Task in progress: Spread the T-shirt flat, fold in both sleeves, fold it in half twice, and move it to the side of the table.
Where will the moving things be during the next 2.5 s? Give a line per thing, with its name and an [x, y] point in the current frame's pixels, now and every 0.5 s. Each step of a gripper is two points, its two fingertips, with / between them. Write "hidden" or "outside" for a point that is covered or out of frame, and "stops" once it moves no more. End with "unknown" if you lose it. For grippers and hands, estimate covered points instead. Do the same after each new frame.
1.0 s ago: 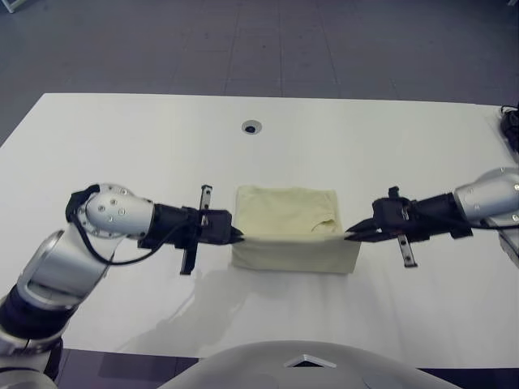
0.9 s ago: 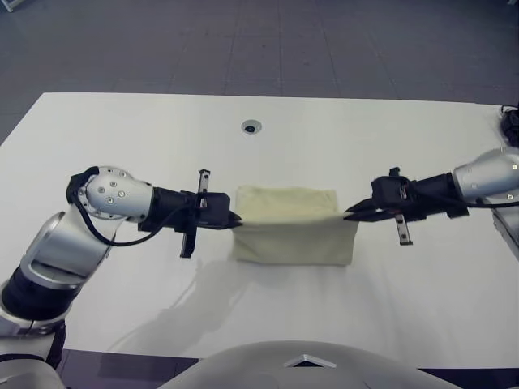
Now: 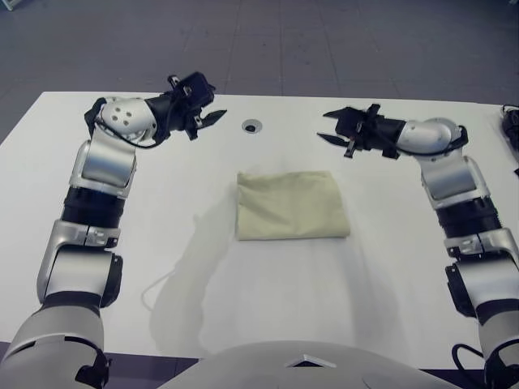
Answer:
pale yellow T-shirt: [291, 206] [304, 224] [327, 263] [344, 247] [418, 217] [441, 213]
left gripper: [215, 88]/[227, 110] [189, 102]/[220, 141] [174, 108]/[214, 148] [124, 56]/[190, 72] [105, 81]/[174, 86] [122, 111]/[184, 113]
right gripper: [323, 115]/[317, 134] [324, 183]/[328, 218] [311, 199]/[305, 247] [336, 208]/[311, 237] [436, 186]/[387, 194] [421, 133]/[366, 135]

